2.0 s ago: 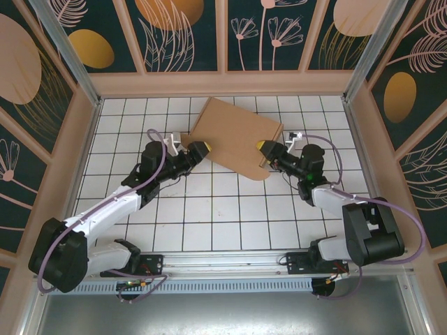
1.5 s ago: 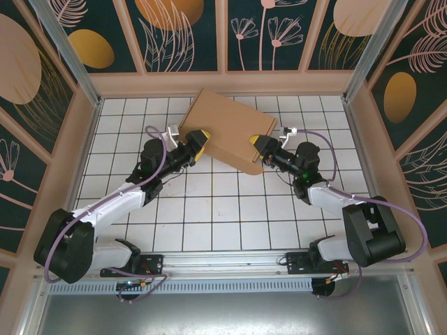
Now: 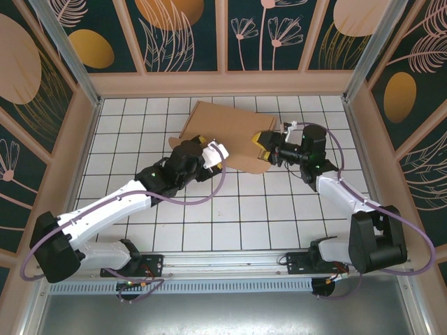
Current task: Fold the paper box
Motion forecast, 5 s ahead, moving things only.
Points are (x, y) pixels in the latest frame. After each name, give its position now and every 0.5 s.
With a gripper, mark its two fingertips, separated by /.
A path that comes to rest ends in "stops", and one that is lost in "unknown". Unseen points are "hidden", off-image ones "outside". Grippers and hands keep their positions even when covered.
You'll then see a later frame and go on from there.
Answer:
brown cardboard box: (226, 137) (220, 136) (216, 135) (220, 158) (225, 182) (227, 190) stops
robot's left gripper: (204, 142)/(217, 160) (210, 140)/(216, 159) (210, 138)/(212, 147) (214, 142)/(216, 154) (218, 181)/(219, 194) (224, 183)/(226, 200) (228, 179)/(231, 196) stops
robot's right gripper: (253, 139)/(255, 147) (248, 139)/(249, 147) (247, 139)/(247, 147) (276, 135)/(280, 147) (276, 157)/(283, 166) (269, 166)/(277, 177) (285, 141)/(293, 147) (269, 158)/(278, 161) (266, 168)/(271, 172) (269, 156)/(278, 159) (259, 169)/(278, 168)

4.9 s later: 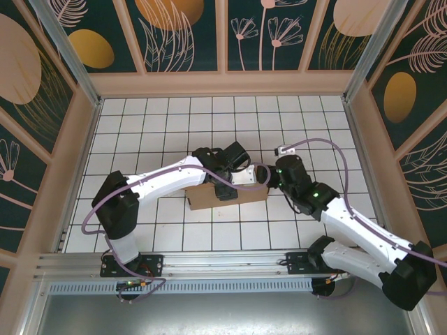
brown cardboard box: (227, 189) (226, 188) (222, 189) (220, 191) (218, 192) (218, 193) (219, 194) (220, 195) (218, 205) (217, 204) (220, 193)
robot's left gripper: (228, 176)/(231, 194) (227, 173)/(231, 193) (216, 161)/(228, 186) (177, 164)/(200, 161) (165, 185)/(185, 171) (168, 190)/(187, 177) (168, 190)/(187, 177) (166, 179)/(188, 170) (166, 168)/(190, 161) (169, 178)/(193, 172) (166, 159)/(189, 152)
robot's right gripper: (262, 167)/(278, 167) (259, 170)/(278, 169) (253, 173)/(272, 172) (251, 175)/(270, 175) (250, 176)/(269, 176) (249, 176)/(268, 176) (245, 177)/(263, 176) (241, 182)/(261, 176) (230, 192)/(246, 179) (239, 193)/(248, 189) (239, 167)/(246, 165)

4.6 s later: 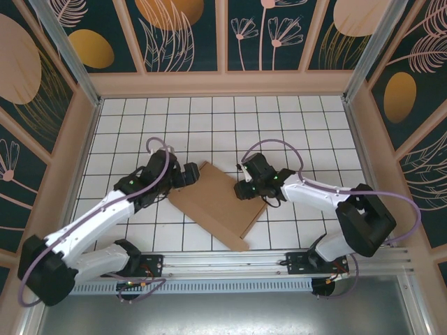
brown cardboard box: (217, 204) (220, 191) (224, 178) (226, 170) (229, 168) (230, 163) (230, 161) (228, 160) (221, 162) (211, 169) (204, 173)
robot's left gripper: (170, 176)/(194, 170) (166, 159)/(188, 151) (180, 176)/(197, 163) (190, 168)/(206, 156) (196, 165)/(211, 153) (203, 154)/(210, 143) (205, 149)/(209, 142) (194, 144)/(199, 136) (198, 141)/(204, 130) (184, 177)/(190, 170) (185, 184)/(189, 180)
robot's right gripper: (239, 190)/(247, 187) (238, 165)/(245, 164) (244, 162)/(249, 162) (247, 161)/(251, 162) (248, 161)/(252, 162) (251, 158)/(255, 160) (253, 158)/(260, 162) (236, 158)/(244, 161) (227, 163)/(235, 164) (221, 159)/(228, 160) (209, 150)/(216, 149)

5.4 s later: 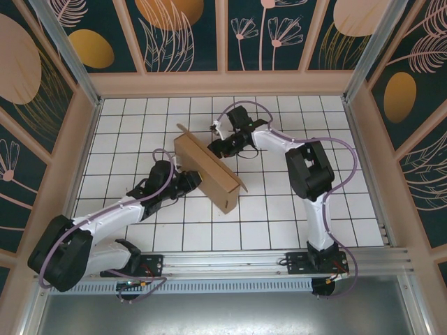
brown cardboard box: (208, 172) (218, 170) (224, 173) (223, 178) (223, 177) (223, 176) (223, 176) (223, 176) (223, 176) (223, 174) (225, 171)
robot's left gripper: (197, 180)/(201, 177) (208, 180)/(214, 178) (218, 184)/(224, 184) (215, 189)/(225, 192) (206, 159)/(222, 170) (175, 128)/(187, 141) (177, 132)/(182, 147) (178, 141)/(181, 154) (177, 143)/(179, 152) (178, 150)/(179, 152) (182, 152)/(182, 152)
robot's right gripper: (206, 158)/(213, 156) (202, 154)/(208, 151) (197, 161)/(203, 157) (197, 161)/(202, 157) (219, 126)/(227, 119) (244, 134)/(251, 125) (263, 159)/(270, 148) (265, 165)/(271, 156) (265, 166)/(271, 157) (264, 166)/(269, 158) (263, 163)/(267, 157)

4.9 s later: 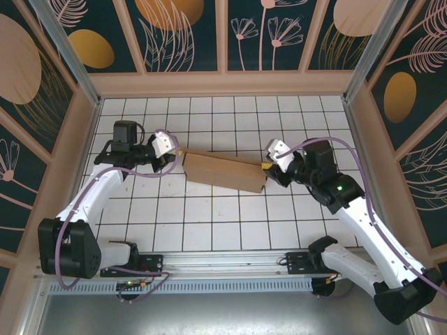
brown cardboard box: (225, 171) (227, 171) (228, 172) (228, 171) (228, 171) (228, 170) (228, 170) (229, 170) (230, 169) (231, 168) (233, 166)
robot's right gripper: (263, 165)/(267, 158) (270, 159)/(274, 149) (273, 161)/(277, 152) (274, 158)/(276, 154) (274, 157)/(276, 155) (275, 156)/(275, 155) (273, 155)/(274, 154) (272, 156)/(274, 153) (272, 156)/(274, 153) (274, 152)/(274, 152) (274, 147)/(281, 135)

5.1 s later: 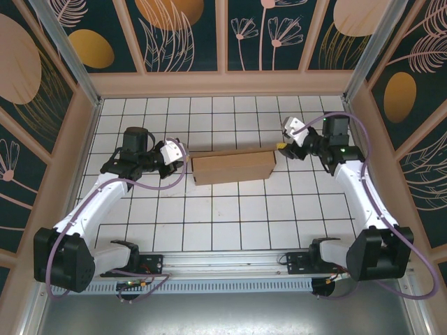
brown cardboard box: (233, 166) (234, 167) (234, 166) (234, 165) (233, 164) (232, 163) (231, 162) (228, 160) (224, 159) (222, 164) (221, 168)
robot's left gripper: (187, 157)/(187, 157) (188, 156)/(188, 157) (189, 154)/(189, 154) (188, 154)/(188, 154) (188, 153)/(188, 153) (188, 155)/(188, 155) (188, 154)/(188, 155) (187, 148)/(187, 148) (184, 146)/(184, 146) (180, 151)/(180, 151) (177, 154)/(178, 154)
robot's right gripper: (277, 144)/(284, 132) (277, 150)/(281, 143) (277, 149)/(279, 144) (278, 147)/(281, 141) (277, 145)/(277, 145) (274, 147)/(275, 145) (274, 144)/(274, 144) (270, 143)/(270, 143) (266, 143)/(266, 143) (261, 147)/(262, 147) (260, 153)/(260, 152)

